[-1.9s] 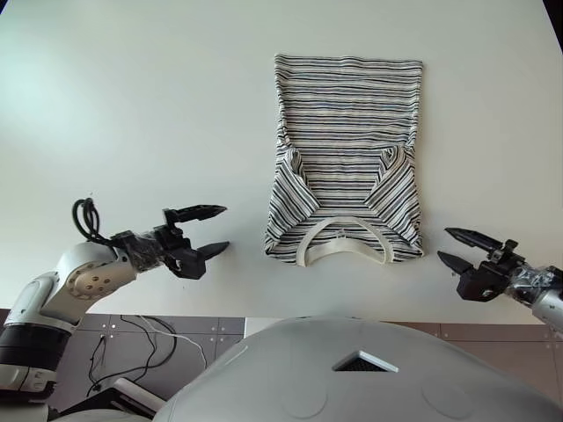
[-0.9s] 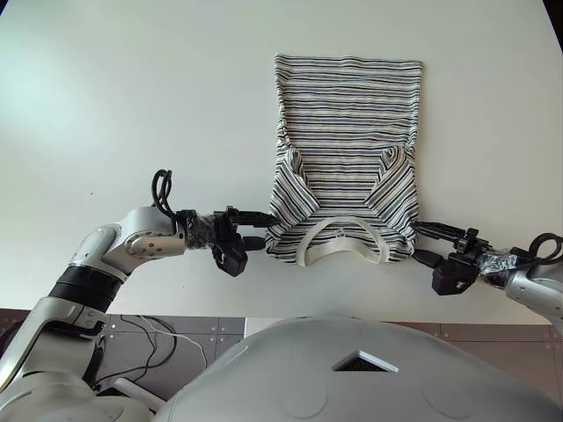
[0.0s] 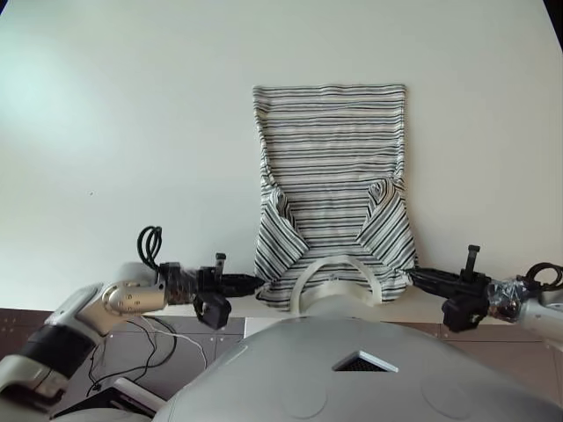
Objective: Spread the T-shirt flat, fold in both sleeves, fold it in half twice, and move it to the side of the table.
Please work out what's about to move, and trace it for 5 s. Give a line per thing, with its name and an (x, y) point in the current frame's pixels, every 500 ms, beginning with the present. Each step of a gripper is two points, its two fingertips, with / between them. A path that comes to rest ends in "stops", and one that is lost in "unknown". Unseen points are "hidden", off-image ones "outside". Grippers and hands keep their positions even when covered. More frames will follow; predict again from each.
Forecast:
striped T-shirt: (333, 197) (336, 171) (339, 144) (339, 128) (337, 128) (338, 131) (348, 154) (355, 171) stops
left gripper: (265, 281)/(264, 284) (263, 209)/(263, 212) (261, 137)/(263, 140) (254, 93)/(260, 102) (219, 88)/(243, 106) (243, 68)/(281, 120) (244, 103)/(277, 149) (231, 118)/(266, 154) (221, 82)/(273, 122) (210, 66)/(270, 104) (200, 63)/(260, 95)
right gripper: (406, 271)/(408, 276) (413, 196)/(414, 201) (421, 122)/(420, 126) (418, 74)/(410, 85) (404, 48)/(380, 78) (409, 93)/(390, 121) (405, 155)/(386, 180) (393, 166)/(373, 190) (374, 105)/(355, 132) (384, 101)/(367, 129) (414, 135)/(399, 161)

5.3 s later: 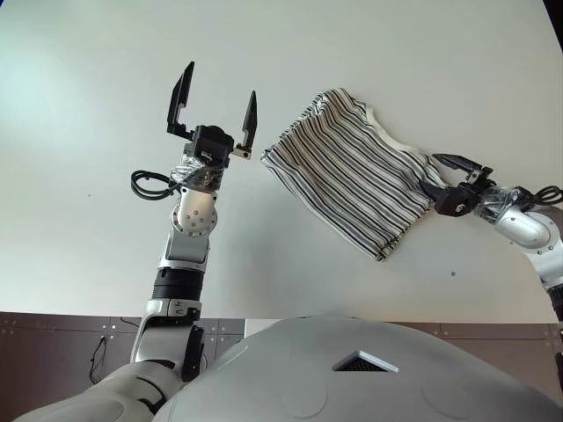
striped T-shirt: (353, 172) (355, 200) (355, 219) (346, 201) (333, 186) (333, 186) (333, 187) (333, 187) (333, 188) (325, 196) (322, 182)
left gripper: (194, 61)/(254, 90) (179, 55)/(242, 85) (166, 46)/(231, 75) (160, 31)/(229, 56) (177, 51)/(237, 87) (216, 150)/(239, 188) (267, 224)/(263, 254) (286, 231)/(280, 256) (287, 241)/(284, 252) (281, 250)/(279, 256) (274, 183)/(276, 188)
right gripper: (432, 155)/(419, 181) (428, 153)/(408, 186) (403, 144)/(382, 179) (314, 102)/(308, 129) (347, 91)/(335, 122) (417, 194)/(403, 220) (391, 232)/(391, 260) (382, 235)/(386, 261) (379, 247)/(382, 259) (381, 243)/(385, 250) (391, 182)/(389, 190)

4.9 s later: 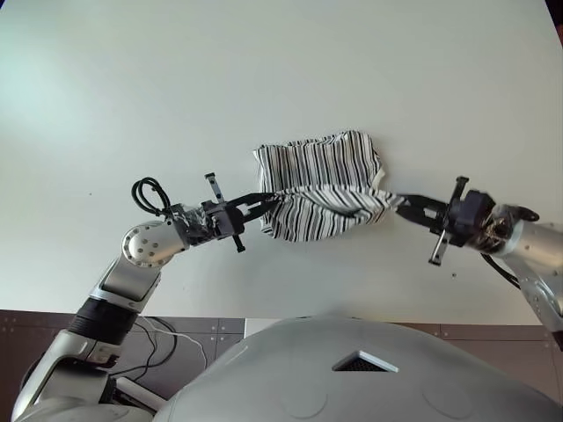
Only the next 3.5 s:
striped T-shirt: (322, 186) (320, 166) (315, 155) (315, 155) (312, 142) (452, 116) (547, 156) (547, 156)
left gripper: (276, 194)/(278, 199) (265, 139)/(267, 144) (255, 125)/(265, 139) (226, 70)/(247, 90) (130, 40)/(160, 33) (169, 100)/(192, 90) (184, 111)/(213, 104) (225, 87)/(261, 89)
right gripper: (394, 196)/(392, 204) (376, 125)/(375, 132) (384, 109)/(372, 120) (372, 33)/(344, 64) (310, 124)/(299, 148) (448, 110)/(441, 128) (541, 137)/(520, 153) (485, 81)/(445, 85)

